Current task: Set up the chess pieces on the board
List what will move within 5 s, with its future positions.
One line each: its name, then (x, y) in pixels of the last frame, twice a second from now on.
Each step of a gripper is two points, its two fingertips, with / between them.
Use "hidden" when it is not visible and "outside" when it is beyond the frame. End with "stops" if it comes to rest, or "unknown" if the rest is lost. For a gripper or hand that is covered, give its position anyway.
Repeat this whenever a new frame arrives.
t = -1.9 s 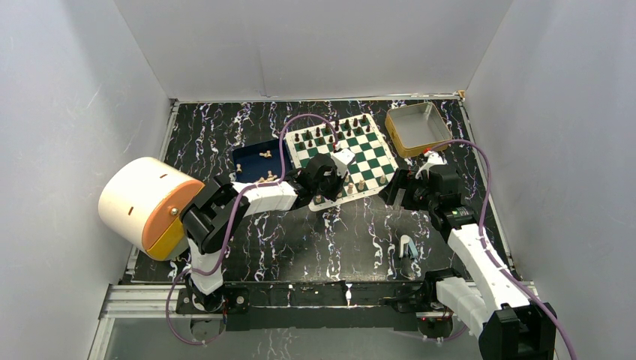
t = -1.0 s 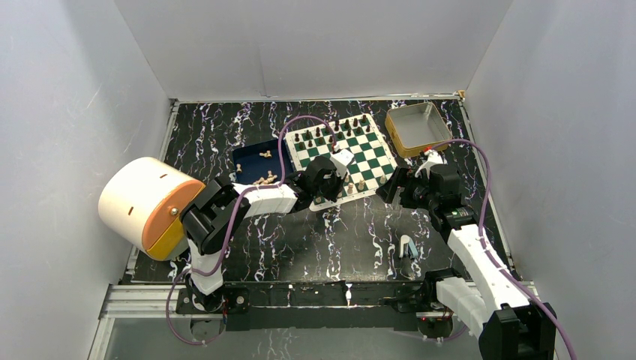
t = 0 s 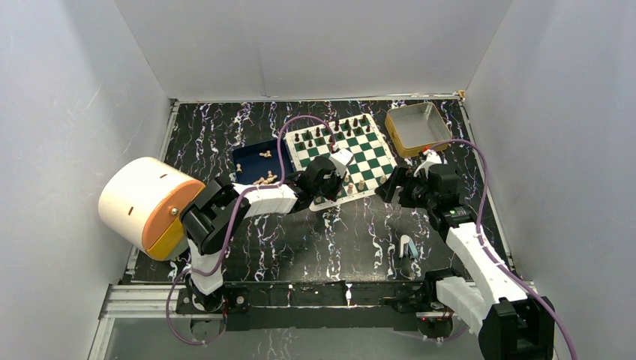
robot's left gripper: (339, 185)/(341, 186) (339, 185)/(342, 186) (337, 184)/(343, 188) (331, 173)/(340, 178) (281, 154)/(291, 156) (257, 152)/(265, 150) (261, 151)/(269, 149) (263, 154)/(270, 152) (261, 155)/(270, 153) (264, 157)/(270, 155) (266, 158)/(270, 158)

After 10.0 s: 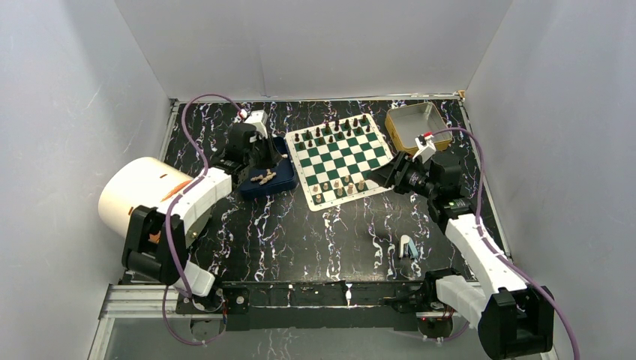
light wooden pawn: (283, 156) (302, 170) (307, 174) (308, 174) (308, 174) (308, 174) (326, 168) (347, 166) (356, 170) stops
robot's left gripper: (279, 157)/(281, 157) (298, 169)/(300, 169) (304, 173)/(305, 172) (304, 173)/(306, 172) (305, 174)/(306, 173) (305, 174)/(307, 174) (297, 177)/(312, 172) (274, 173)/(296, 175) (259, 176)/(284, 179) stops
robot's right gripper: (367, 173)/(376, 177) (329, 175)/(335, 176) (314, 168)/(319, 169) (310, 172)/(315, 173) (309, 171)/(313, 172) (310, 171)/(311, 171) (322, 170)/(323, 170) (362, 164)/(363, 164) (360, 173)/(362, 173) stops

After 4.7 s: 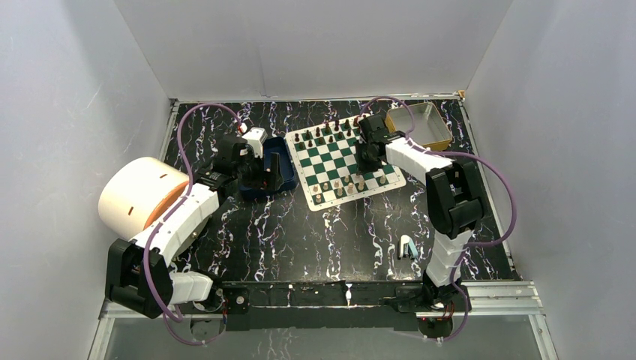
robot's left gripper: (258, 176)/(283, 180) (258, 176)/(283, 180) (258, 176)/(283, 180) (258, 176)/(283, 180) (258, 176)/(283, 180) (258, 176)/(283, 180) (258, 176)/(283, 180) (252, 174)/(279, 177) (243, 153)/(267, 156) (247, 159)/(256, 162) (244, 157)/(250, 159)
robot's right gripper: (359, 173)/(360, 173) (358, 175)/(360, 174) (357, 174)/(361, 174) (356, 176)/(360, 175) (355, 176)/(361, 176) (355, 175)/(358, 175) (354, 177)/(359, 176) (352, 170)/(360, 169) (348, 154)/(362, 153) stops

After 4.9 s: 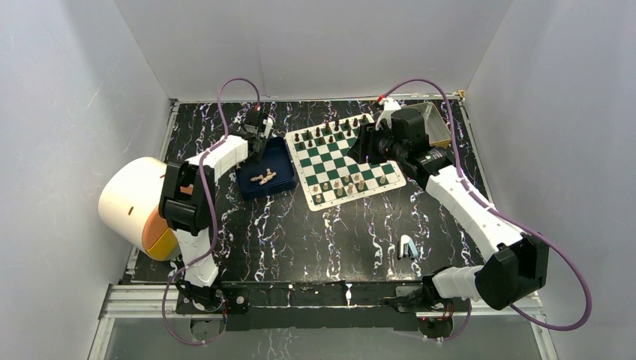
light wooden pawn: hidden hidden hidden hidden hidden hidden hidden hidden (268, 151) (279, 142) (285, 131)
robot's left gripper: (245, 157)/(251, 160) (241, 158)/(247, 160) (244, 162)/(248, 163) (245, 159)/(250, 161) (241, 154)/(247, 156) (241, 158)/(248, 161) (245, 159)/(250, 161) (248, 162)/(252, 163) (262, 156)/(266, 156) (285, 138)/(287, 136) (288, 130)/(288, 127)
robot's right gripper: (348, 152)/(362, 151) (348, 151)/(361, 150) (348, 154)/(361, 152) (348, 154)/(361, 152) (348, 155)/(362, 153) (349, 155)/(362, 153) (350, 155)/(363, 153) (351, 154)/(364, 151) (350, 157)/(364, 154) (327, 146)/(338, 143) (307, 155)/(316, 141)

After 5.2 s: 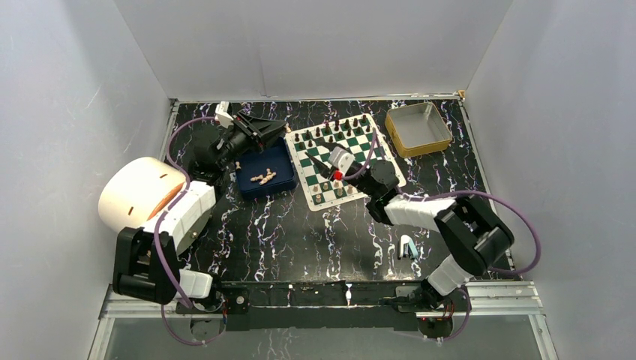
light wooden pawn: (287, 127) (287, 127) (287, 129) (286, 131) (285, 132) (308, 125) (340, 123) (372, 154) (368, 166) (370, 174) (369, 173)
robot's left gripper: (286, 125)/(286, 121) (285, 129)/(284, 125) (284, 127)/(283, 123) (284, 128)/(283, 125) (284, 130)/(282, 127) (285, 137)/(282, 124) (269, 126)/(287, 119) (262, 156)/(286, 160) (257, 158)/(283, 163) stops
robot's right gripper: (305, 151)/(312, 140) (291, 137)/(298, 127) (285, 135)/(290, 127) (285, 134)/(288, 129) (284, 134)/(287, 131) (295, 133)/(296, 133) (345, 120)/(346, 120) (372, 154)/(373, 154) (370, 162)/(371, 162) (371, 173)/(372, 173) (368, 171)/(370, 171)

